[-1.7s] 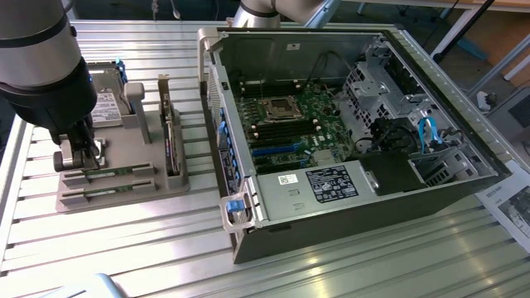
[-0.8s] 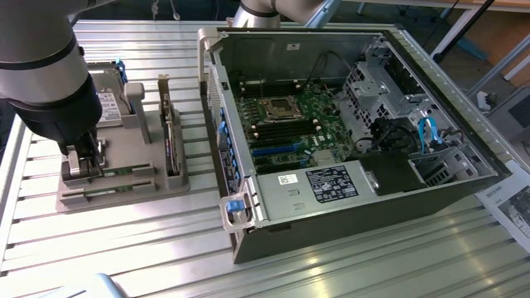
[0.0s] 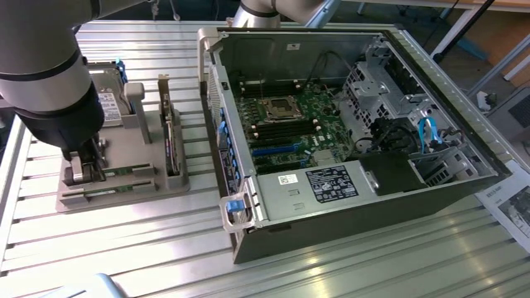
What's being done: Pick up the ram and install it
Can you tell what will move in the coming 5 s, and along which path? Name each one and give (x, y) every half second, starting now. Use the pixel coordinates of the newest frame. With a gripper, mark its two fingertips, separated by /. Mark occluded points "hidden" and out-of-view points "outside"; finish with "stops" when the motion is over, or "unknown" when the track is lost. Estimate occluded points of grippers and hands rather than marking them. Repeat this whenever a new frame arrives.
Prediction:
robot gripper: (100, 180)/(102, 169) (102, 183)/(103, 172) (103, 187)/(105, 176) (104, 189)/(106, 178) (105, 190)/(107, 180) (106, 192)/(108, 181) (107, 193)/(108, 182) (107, 193)/(109, 182) (108, 193)/(110, 182) (112, 193)/(113, 182) (116, 192)/(117, 182)

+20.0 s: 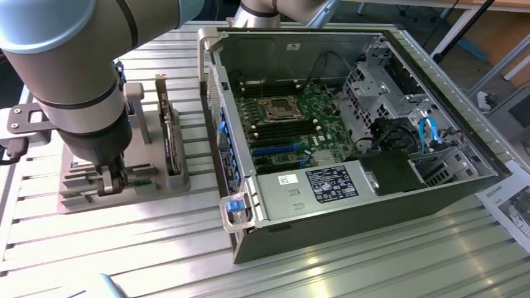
green RAM stick: (106, 188) (105, 186) (104, 184) (104, 182) (101, 179) (99, 177) (97, 175) (95, 172) (93, 169) (90, 165) (88, 162)
robot gripper: (118, 185)/(119, 182) (118, 183)/(119, 180) (117, 181)/(118, 178) (117, 179)/(118, 176) (115, 176)/(116, 173) (113, 174)/(114, 172) (111, 172)/(112, 169) (110, 169)/(111, 166) (108, 165)/(109, 163) (106, 161)/(107, 159) (104, 158)/(105, 155)

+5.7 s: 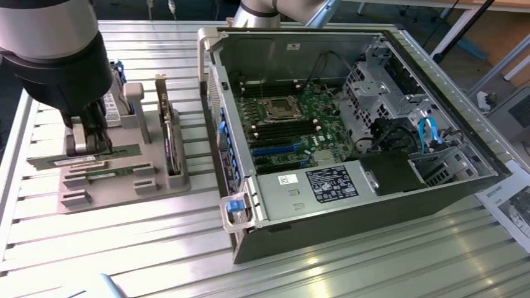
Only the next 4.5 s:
green RAM stick: (84, 157) (82, 153) (79, 149) (77, 146) (71, 137) (65, 129) (60, 121) (60, 119) stops
robot gripper: (101, 153)/(102, 151) (99, 149)/(100, 147) (97, 145)/(98, 142) (95, 142)/(96, 139) (91, 133)/(91, 130) (86, 124)/(87, 121) (81, 115)/(82, 113) (81, 113)/(82, 110) stops

